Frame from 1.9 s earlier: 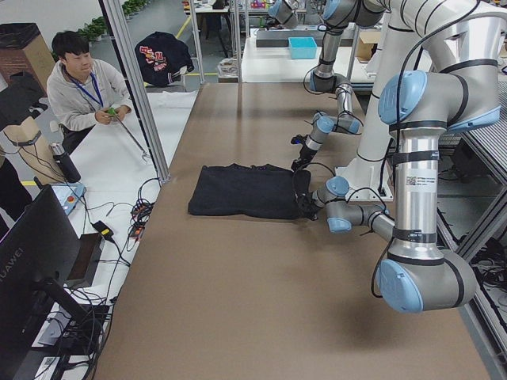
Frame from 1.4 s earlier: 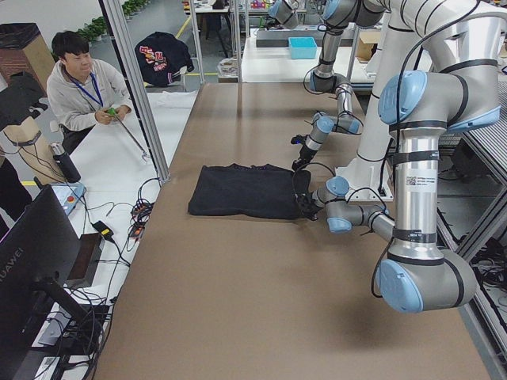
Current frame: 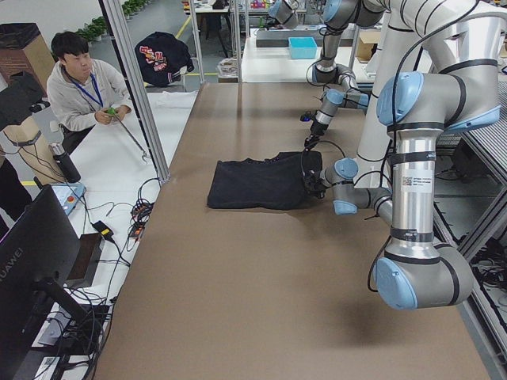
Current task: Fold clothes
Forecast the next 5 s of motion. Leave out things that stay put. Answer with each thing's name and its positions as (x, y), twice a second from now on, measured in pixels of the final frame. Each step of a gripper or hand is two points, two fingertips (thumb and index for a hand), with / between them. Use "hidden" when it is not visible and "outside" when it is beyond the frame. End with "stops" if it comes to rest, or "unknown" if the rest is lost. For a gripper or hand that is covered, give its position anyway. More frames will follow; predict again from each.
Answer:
black T-shirt: (262, 182) (254, 182) (246, 181) (241, 182) (236, 182) (232, 183) stops
green-handled reacher tool: (128, 133) (128, 133) (128, 133) (126, 134) (124, 135) (120, 137) (112, 140) stops
left gripper: (304, 152)/(307, 153) (286, 147)/(289, 148) (269, 143)/(271, 145) (254, 148)/(256, 150) (239, 154)/(241, 155) (228, 157)/(230, 159) (227, 154)/(230, 156) (231, 155)/(234, 157) (238, 158)/(241, 160) (246, 161)/(249, 162) (236, 159)/(239, 161)
right gripper: (309, 194)/(311, 196) (288, 183)/(290, 185) (267, 173)/(270, 175) (249, 181)/(252, 183) (230, 190)/(234, 191) (217, 195)/(220, 196) stops
hand on the left: (110, 114)/(112, 119) (110, 114)/(111, 119) (109, 114)/(111, 119) (107, 113)/(109, 118) (104, 112)/(107, 118) (99, 112)/(102, 119) (85, 117)/(89, 124) (84, 117)/(88, 123) (93, 114)/(96, 119) (101, 112)/(104, 114) (100, 111)/(102, 114)

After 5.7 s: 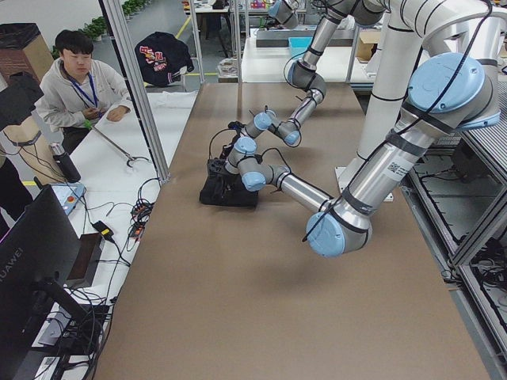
left gripper: (222, 158)/(225, 159) (210, 156)/(213, 157) (206, 155)/(209, 157) (214, 156)/(218, 158) (229, 159)/(232, 161) (233, 159)/(237, 161) (238, 159)/(241, 161) (240, 159)/(243, 161) (237, 158)/(240, 160) (221, 154)/(224, 157) (204, 150)/(208, 153)
hand on the left: (98, 109)/(101, 113) (93, 114)/(95, 118) (86, 120)/(88, 126) (83, 124)/(85, 131) (86, 123)/(88, 130) stops

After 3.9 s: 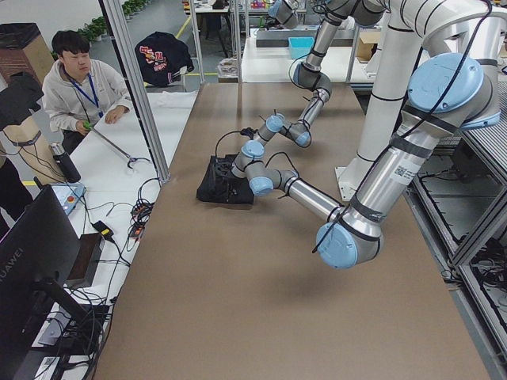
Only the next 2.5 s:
left gripper: (240, 159)/(243, 161) (224, 155)/(227, 157) (207, 151)/(210, 154) (208, 141)/(211, 144) (218, 128)/(223, 129) (228, 115)/(234, 114)
right gripper: (227, 188)/(231, 190) (227, 188)/(231, 190) (227, 188)/(231, 190) (221, 204)/(226, 206) (212, 230)/(217, 232) (204, 255)/(208, 257)

